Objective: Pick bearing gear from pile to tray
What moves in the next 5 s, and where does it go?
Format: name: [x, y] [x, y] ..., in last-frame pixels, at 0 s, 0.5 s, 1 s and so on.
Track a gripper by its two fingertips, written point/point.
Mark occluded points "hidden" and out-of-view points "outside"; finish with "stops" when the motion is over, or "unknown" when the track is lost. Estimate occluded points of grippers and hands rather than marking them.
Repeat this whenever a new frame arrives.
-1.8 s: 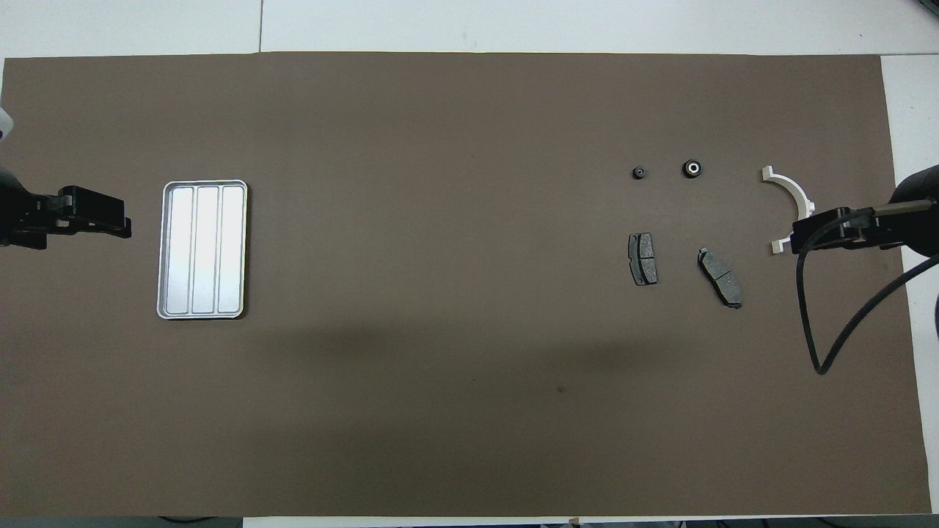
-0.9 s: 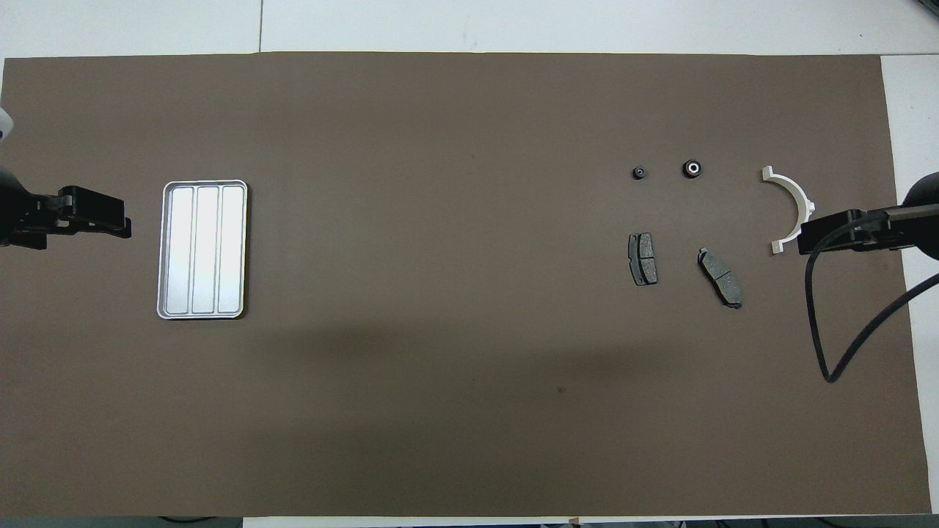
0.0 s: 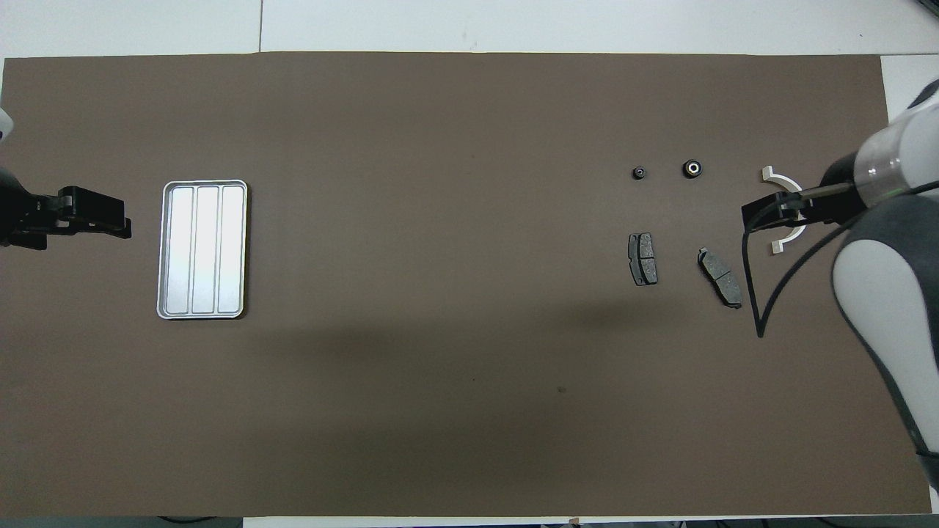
robot's right gripper: [820, 215]/[747, 223] [711, 191]/[654, 192] [677, 186]/[626, 184] [668, 175]/[618, 171] [665, 177]/[622, 173] [660, 179]/[624, 174] [652, 177]/[627, 173] [644, 176]/[631, 174] [644, 176]/[632, 174] [670, 177]/[656, 176] [557, 222]/[540, 216]

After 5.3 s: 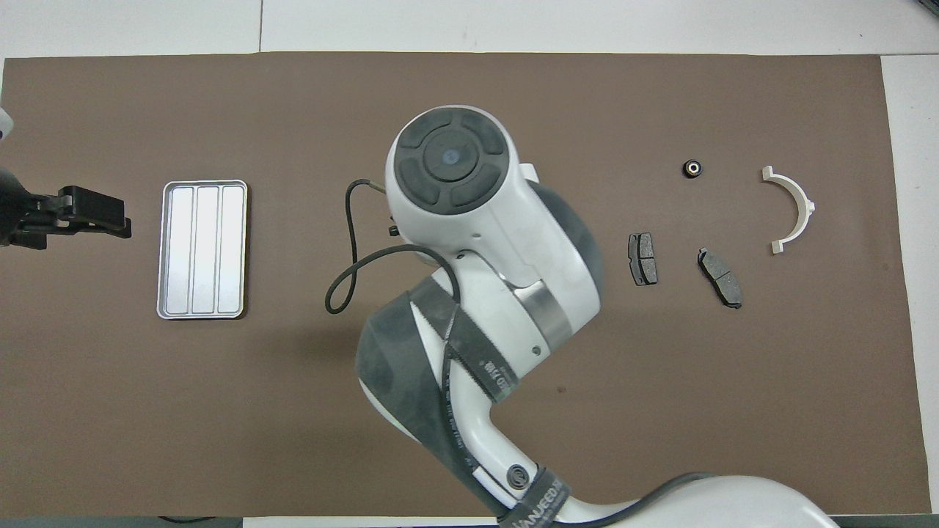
small black bearing gear: hidden hidden hidden hidden [403, 261] [403, 261] [403, 261] hidden hidden hidden [250, 246]
robot's left gripper: [120, 227]/[40, 239] [120, 227]/[40, 239] [120, 227]/[40, 239] [120, 227]/[40, 239] [129, 222]/[50, 240] [318, 206]/[260, 236] [419, 231]/[379, 257] [420, 247]/[384, 269] [413, 251]/[389, 266] [390, 243]/[379, 250] [219, 242]/[205, 246]
robot's right gripper: [454, 255]/[440, 247] [403, 270]/[393, 262] [407, 265]/[397, 257] [421, 271]/[394, 250] [517, 211]/[467, 188] [714, 146]/[652, 146] [737, 158]/[683, 156] [721, 162]/[670, 160] [715, 171]/[666, 167] [713, 172]/[668, 168] [703, 169]/[685, 167]

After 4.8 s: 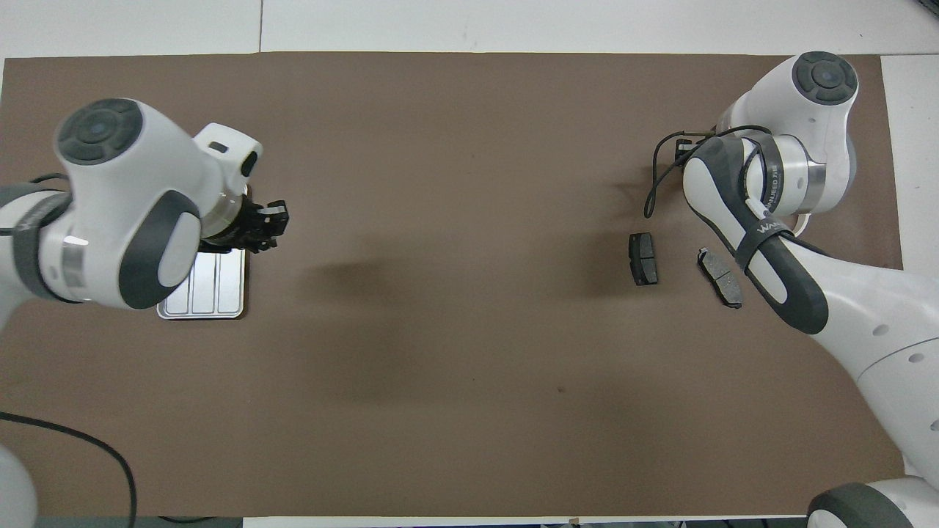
small black bearing gear: [273, 241] [197, 260] [203, 270] [206, 277] [207, 279] [207, 279] [207, 279] [207, 279] hidden [207, 279] [207, 279]
robot's left gripper: [272, 239]/[258, 244] [196, 258]/[182, 259] [204, 267]/[191, 268] [209, 276]/[197, 277] [211, 258]/[166, 262] [225, 239]/[168, 248] [227, 239]/[170, 249] [265, 230]/[210, 246] [385, 234]/[335, 257] [448, 238]/[406, 260] [450, 247]/[413, 267]
robot's right gripper: [706, 169]/[683, 167] [704, 172]/[686, 170] [698, 176]/[676, 174] [502, 223]/[481, 211] [436, 259]/[419, 248] [436, 258]/[421, 248] [447, 263]/[424, 247] [503, 224]/[459, 196] [595, 184]/[542, 170] [728, 154]/[667, 155] [816, 213]/[741, 213]

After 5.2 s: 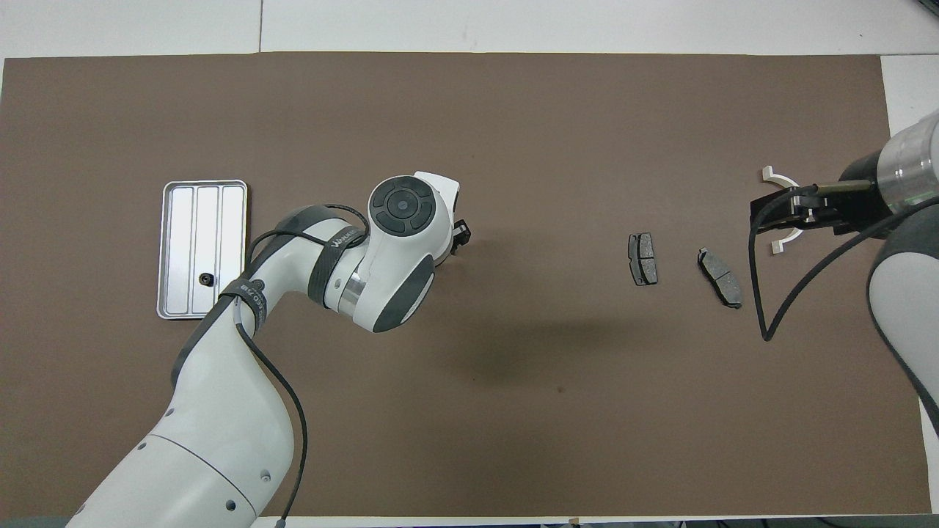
larger black bearing gear: hidden hidden [236, 231] [202, 238] stops
robot's left gripper: [448, 245]/[414, 264] [403, 231]/[387, 241] [239, 226]/[219, 231] [209, 237]/[190, 240] [207, 235]/[188, 239] [210, 235]/[189, 240] [166, 229]/[106, 243] [119, 258]/[46, 274] [139, 259]/[66, 272] [136, 247]/[60, 258] [134, 239]/[58, 251]
robot's right gripper: [832, 225]/[755, 224] [860, 240]/[779, 239] [862, 249]/[781, 247] [861, 240]/[780, 238] [860, 237]/[779, 235] [854, 237]/[774, 235] [853, 237]/[773, 235] [856, 235]/[776, 234] [862, 233]/[782, 230] stops

